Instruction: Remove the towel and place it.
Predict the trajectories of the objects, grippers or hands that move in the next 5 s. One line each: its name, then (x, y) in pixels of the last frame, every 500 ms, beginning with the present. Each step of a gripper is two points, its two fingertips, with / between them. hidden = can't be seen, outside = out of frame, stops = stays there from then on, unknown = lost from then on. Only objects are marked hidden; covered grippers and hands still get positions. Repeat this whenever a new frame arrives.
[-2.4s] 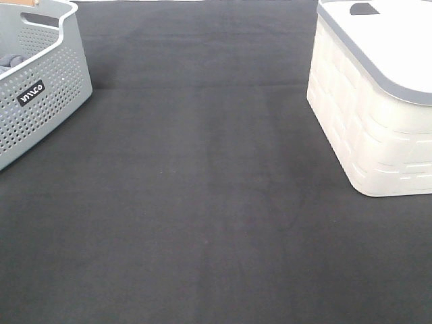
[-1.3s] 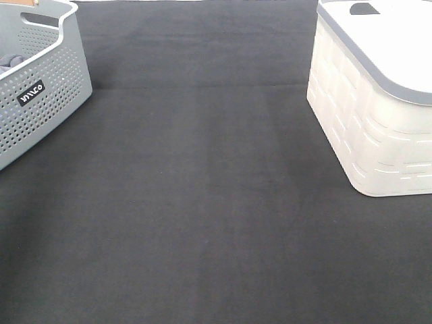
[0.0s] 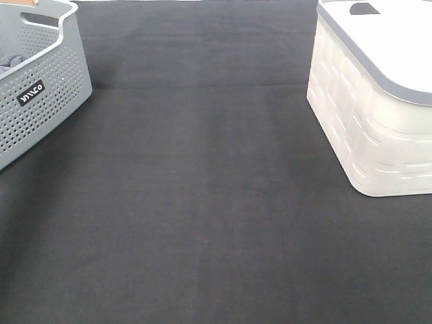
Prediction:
gray-purple towel: hidden hidden hidden hidden hidden hidden hidden (7, 55) (30, 46) (65, 32) (101, 18)

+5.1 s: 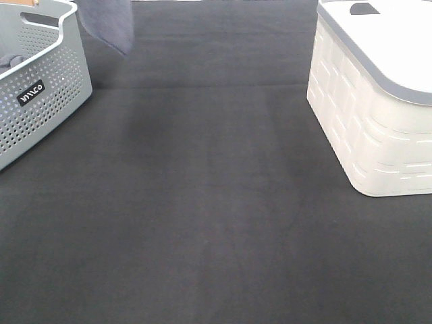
gray-purple towel: (105, 16) (145, 37) (139, 68) (127, 93) (135, 92) (142, 93) (141, 88) (134, 84) (132, 86) (134, 87) (136, 87)
right gripper: outside outside outside outside outside (251, 148)/(250, 139) (197, 159)/(205, 134) (125, 158)/(138, 127) (80, 148)/(94, 119) (50, 140)/(68, 113) (57, 140)/(77, 120)

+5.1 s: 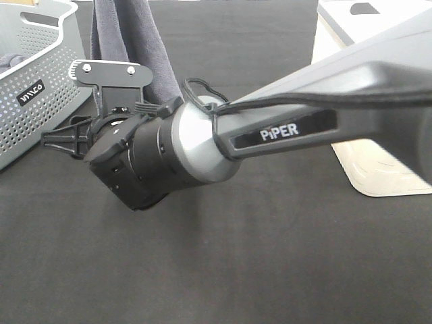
gray-purple towel: (136, 88) (134, 85) (131, 83) (134, 85) (141, 88) (146, 89) (145, 89) (146, 89) (149, 89) (151, 90) (153, 90)
right gripper: (59, 140)/(80, 122) (53, 136)/(84, 118) (46, 133)/(88, 115) (55, 152)/(99, 127) (70, 176)/(110, 144) (76, 164)/(105, 140) (82, 151)/(106, 132) (84, 146)/(108, 129) (86, 144)/(110, 126) (91, 150)/(117, 133) (96, 157)/(123, 139)

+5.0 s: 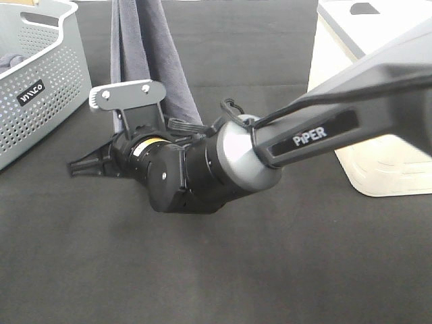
gray-purple towel: (153, 90) (144, 84) (154, 76) (176, 65) (168, 53) (178, 47) (187, 42) (191, 62) (189, 101) (187, 125) (184, 147)
left gripper: outside outside outside outside outside outside outside outside (80, 96)/(79, 100) (76, 140)/(74, 144) (71, 176)/(66, 182)
right gripper: (96, 157)/(123, 139) (114, 135)/(120, 126) (172, 95)/(168, 87) (243, 54)/(238, 47) outside outside outside (277, 43)/(273, 37) (282, 98)/(280, 93) (278, 148)/(277, 143) (277, 195)/(277, 186)

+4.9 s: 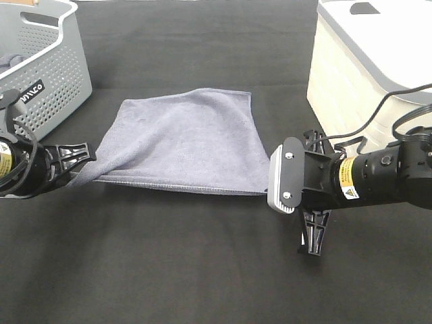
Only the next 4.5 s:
gray-purple towel: (185, 146) (181, 157) stops
left gripper: (72, 178)/(69, 182) (68, 169)/(46, 183) (81, 167)/(41, 179) outside outside outside outside outside outside outside
right gripper: (274, 192)/(274, 186) (292, 217)/(292, 181) (293, 216)/(294, 176) (307, 159)/(299, 113) (321, 103)/(304, 51) outside outside outside outside outside

